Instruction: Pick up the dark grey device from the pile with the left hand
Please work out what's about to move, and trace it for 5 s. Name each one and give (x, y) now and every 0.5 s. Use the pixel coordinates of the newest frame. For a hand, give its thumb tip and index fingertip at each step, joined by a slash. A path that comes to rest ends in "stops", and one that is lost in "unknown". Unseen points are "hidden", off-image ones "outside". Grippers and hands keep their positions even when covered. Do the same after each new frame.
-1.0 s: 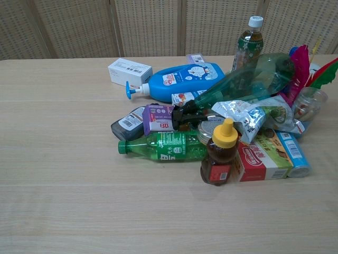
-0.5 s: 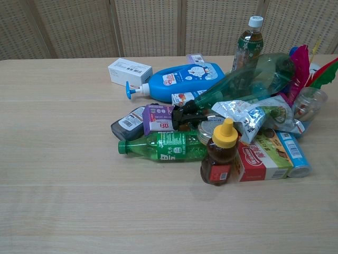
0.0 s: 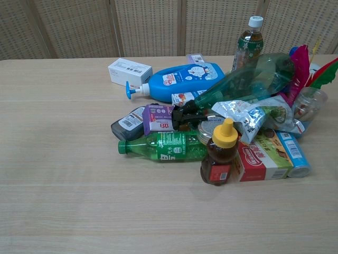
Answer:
dark grey bottle with barcode label: (133, 122) (133, 122) (133, 122) (133, 122) (132, 117) (128, 112) (127, 112) (127, 112) (127, 112) (127, 115) (122, 115)
left robot hand: outside (37, 140)/(71, 88) (73, 159)/(109, 112) (102, 170)/(137, 126) (104, 169)/(136, 128) (77, 150)/(102, 108) (85, 136)/(105, 94) (104, 130)/(121, 90) (120, 130)/(133, 93) (126, 132)/(138, 101) (125, 125)/(134, 100)

